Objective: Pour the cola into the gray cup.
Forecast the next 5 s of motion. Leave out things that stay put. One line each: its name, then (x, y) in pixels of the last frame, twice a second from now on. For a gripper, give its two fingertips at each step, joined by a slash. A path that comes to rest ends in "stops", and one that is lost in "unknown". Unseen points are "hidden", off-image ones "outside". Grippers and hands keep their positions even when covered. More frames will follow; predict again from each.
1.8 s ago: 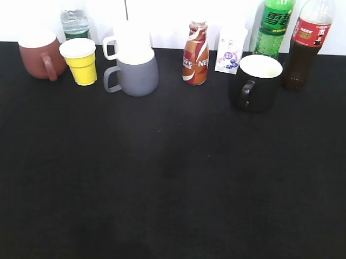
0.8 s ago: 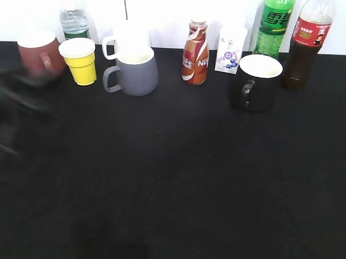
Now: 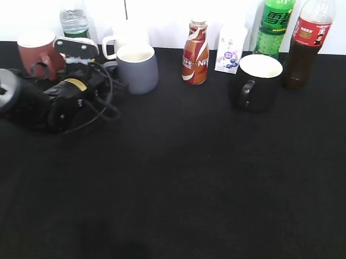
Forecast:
gray mug: (136, 70) (135, 80) (137, 89) (141, 92) (141, 90) (142, 91) (139, 93) (133, 104) (129, 110) stops
cola bottle with red label: (309, 40) (309, 40) (309, 40) (309, 40) (308, 40) (311, 30) (280, 9) (220, 18) (202, 29) (202, 27) (202, 26)
robot's left gripper: (107, 69)/(115, 70) (113, 83)/(116, 84) (113, 70)/(115, 71) (120, 71)/(122, 72) (120, 67)/(122, 69) (121, 68)/(123, 69) (127, 71)/(129, 72) (113, 80)/(115, 82) (109, 77)/(111, 78) stops
robot's right gripper: outside outside outside (312, 53)/(340, 53) (291, 61)/(314, 56) (278, 56)/(293, 52) outside (197, 40)/(206, 14) (204, 29)/(208, 2) (209, 16)/outside (209, 15)/outside

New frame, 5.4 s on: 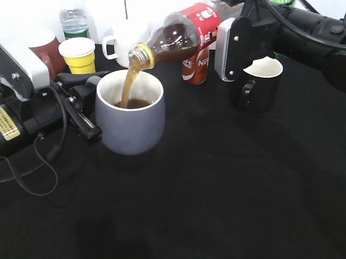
gray mug: (129, 112) (126, 107) (124, 85) (131, 73) (141, 71) (141, 73) stops
cola bottle with red label: (202, 25) (210, 17) (282, 5) (323, 4) (341, 10) (340, 6) (337, 9) (315, 36) (311, 39) stops
robot's left gripper: (109, 78)/(111, 80) (104, 76)/(107, 78) (91, 69)/(94, 70) (116, 54)/(118, 54) (116, 58)/(119, 59) (106, 66)/(116, 69) (70, 45)/(84, 50) (62, 41)/(76, 46) (62, 41)/(76, 45) (57, 56)/(71, 61) outside
robot's right gripper: (209, 14)/outside (204, 20)/outside outside (320, 10)/(339, 9) (320, 11)/(339, 10) (321, 11)/(340, 9) (316, 19)/(332, 16) (285, 56)/(300, 50) (296, 60)/(318, 53) (315, 65)/(344, 58) outside

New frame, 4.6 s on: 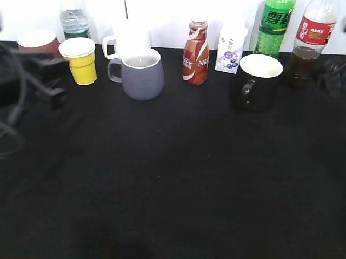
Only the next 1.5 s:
robot's left gripper: (51, 61)/(65, 65) outside outside outside
robot's right gripper: (316, 73)/outside outside/(296, 57) outside outside

